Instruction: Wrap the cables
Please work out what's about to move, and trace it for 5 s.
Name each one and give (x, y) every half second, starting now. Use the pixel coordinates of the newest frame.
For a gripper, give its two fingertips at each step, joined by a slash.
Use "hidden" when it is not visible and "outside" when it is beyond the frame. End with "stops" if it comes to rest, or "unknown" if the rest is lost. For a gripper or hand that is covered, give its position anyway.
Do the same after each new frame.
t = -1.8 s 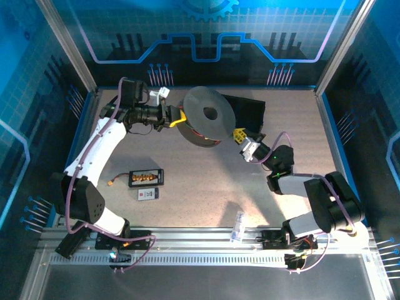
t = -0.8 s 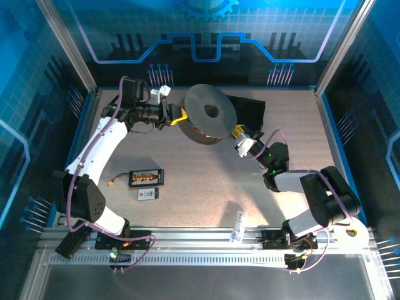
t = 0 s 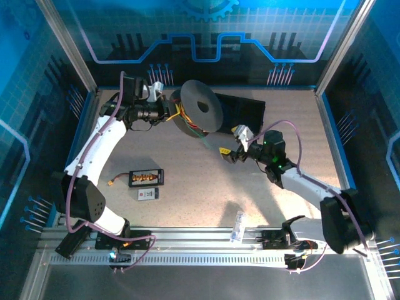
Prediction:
grey cable spool: (196, 109) (186, 99) (197, 98) (206, 102) (207, 105) (208, 108) (206, 110) (209, 112) (216, 113) (222, 115) (227, 118)
green cable: (198, 127) (186, 118) (194, 116) (200, 118) (202, 121) (203, 124) (207, 126) (211, 127) (217, 125) (222, 124) (226, 126)
robot's left gripper: (178, 112)/(179, 111) (170, 104)/(170, 104) (183, 105)/(184, 105) (188, 105)/(188, 105) (189, 109)/(189, 109) (190, 111)/(190, 112) (190, 111)/(190, 111) (190, 115)/(190, 115) (195, 115)/(195, 114) (201, 116)/(201, 116) (206, 118)/(206, 118)
robot's right gripper: (221, 148)/(232, 131) (230, 134)/(239, 134) (214, 139)/(215, 152) (215, 140)/(212, 152) (216, 137)/(213, 148) (214, 138)/(213, 142) (223, 135)/(223, 135) (234, 132)/(234, 132) (242, 129)/(243, 129) (244, 123)/(244, 123) (244, 119)/(244, 119)

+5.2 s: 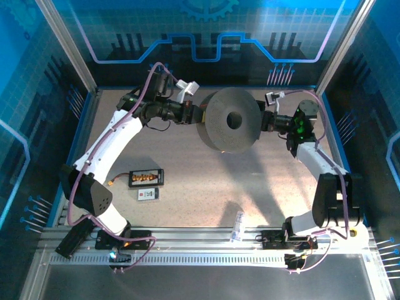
grey cable spool: (229, 120) (229, 123) (220, 121) (207, 122) (197, 127) (186, 132) (182, 131) stops
green cable: (227, 127) (227, 131) (217, 133) (205, 135) (196, 136) (186, 137) (183, 136) stops
robot's left gripper: (208, 120)/(208, 120) (207, 123)/(208, 123) (202, 121)/(203, 121) (184, 120)/(185, 120) (166, 128)/(167, 128) (171, 131)/(172, 131) (170, 128)/(176, 128) (164, 125)/(180, 125) (158, 124)/(180, 123) (159, 131)/(180, 129) (160, 133)/(181, 131)
robot's right gripper: (244, 118)/(244, 118) (249, 118)/(249, 119) (250, 119)/(251, 123) (253, 124)/(255, 131) (252, 135)/(267, 142) (257, 140)/(270, 148) (254, 141)/(266, 149) (246, 144)/(258, 149) (224, 121)/(235, 122) (216, 114)/(222, 114) (215, 114)/(218, 114)

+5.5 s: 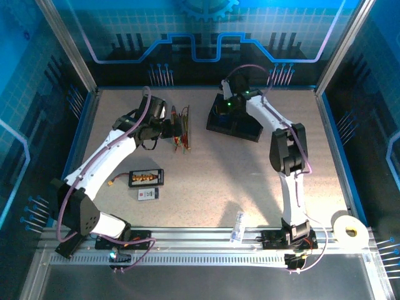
blue cable: (221, 112) (229, 100) (237, 112) (244, 126) (239, 134) (233, 140) (228, 143) (224, 134) (212, 126) (218, 123) (227, 138)
robot's left gripper: (158, 130)/(181, 128) (155, 128)/(178, 124) (150, 124)/(173, 120) (162, 119)/(186, 120) (189, 129)/(204, 132) (215, 137)/(226, 142) (219, 137)/(219, 138) (174, 115)/(174, 115) (178, 112)/(178, 112) (185, 116)/(185, 116) (198, 124)/(198, 124)
robot's right gripper: (219, 110)/(219, 110) (226, 100)/(226, 100) (235, 112)/(236, 112) (244, 130)/(244, 130) (242, 138)/(242, 138) (234, 145)/(234, 145) (234, 148)/(234, 148) (253, 145)/(253, 145) (247, 148)/(250, 148) (249, 143)/(253, 143) (249, 132)/(253, 131)

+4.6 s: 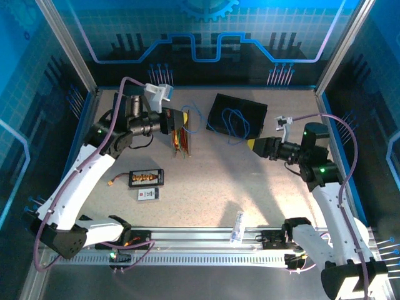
blue cable: (221, 123) (229, 141) (231, 143) (232, 144) (230, 143) (228, 142) (226, 142) (222, 142) (218, 141) (215, 138) (217, 132)
robot's left gripper: (186, 116)/(186, 116) (201, 126)/(201, 126) (208, 130)/(208, 130) (211, 128)/(211, 128) (214, 129)/(214, 129) (220, 126)/(220, 126) (222, 124)/(222, 125) (214, 118)/(214, 118) (215, 118)/(215, 118) (215, 116)/(215, 116) (213, 113)/(213, 113)
robot's right gripper: (249, 142)/(253, 141) (249, 131)/(253, 129) (245, 129)/(248, 127) (228, 139)/(232, 135) (225, 143)/(230, 140) (218, 144)/(223, 140) (209, 142)/(215, 136) (212, 142)/(219, 136) (206, 141)/(212, 134) (198, 136)/(205, 131) (198, 131)/(198, 131)

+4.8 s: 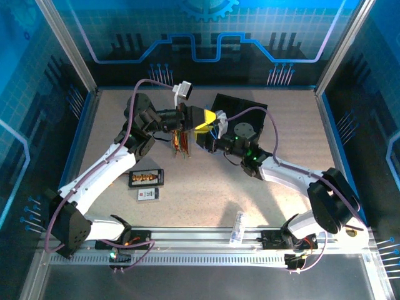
blue cable: (214, 134) (221, 130) (230, 130) (230, 133) (223, 134) (234, 152) (234, 154) (233, 152) (233, 150) (230, 151) (236, 150)
robot's left gripper: (215, 116)/(215, 116) (203, 110)/(203, 110) (208, 114)/(208, 113) (209, 115)/(209, 115) (211, 120)/(211, 120) (221, 136)/(221, 136) (221, 140)/(221, 140) (223, 142)/(223, 142) (210, 128)/(222, 136) (219, 131)/(234, 138) (222, 129)/(222, 130)
robot's right gripper: (195, 133)/(198, 130) (216, 130)/(216, 129) (225, 142)/(231, 129) (229, 109)/(226, 107) (235, 117)/(238, 113) (231, 121)/(236, 114) (224, 130)/(227, 119) (219, 129)/(221, 124) (230, 114)/(230, 113) (236, 113)/(236, 113) (243, 120)/(243, 119)

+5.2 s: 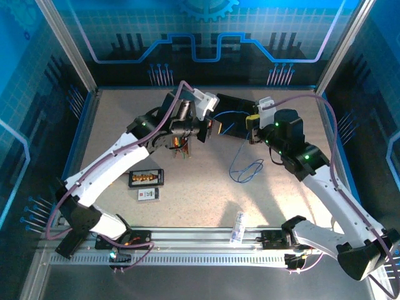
blue cable: (241, 149) (237, 148) (231, 142) (224, 144) (223, 141) (238, 146) (233, 134) (221, 137) (220, 137) (230, 133) (219, 129)
robot's left gripper: (219, 125)/(219, 125) (207, 130)/(224, 135) (216, 134)/(227, 132) (216, 127)/(223, 122) (214, 122)/(215, 122) (198, 130)/(204, 133) (185, 124)/(206, 128) (200, 127)/(216, 124) (204, 121)/(204, 121) (194, 131)/(200, 133) (158, 123)/(183, 124)
robot's right gripper: (250, 118)/(251, 118) (251, 119)/(252, 119) (249, 120)/(249, 120) (243, 125)/(244, 125) (244, 127)/(245, 127) (254, 123)/(254, 123) (253, 119)/(253, 119) (242, 126)/(242, 126) (244, 128)/(244, 128) (255, 119)/(255, 119) (240, 118)/(241, 118)

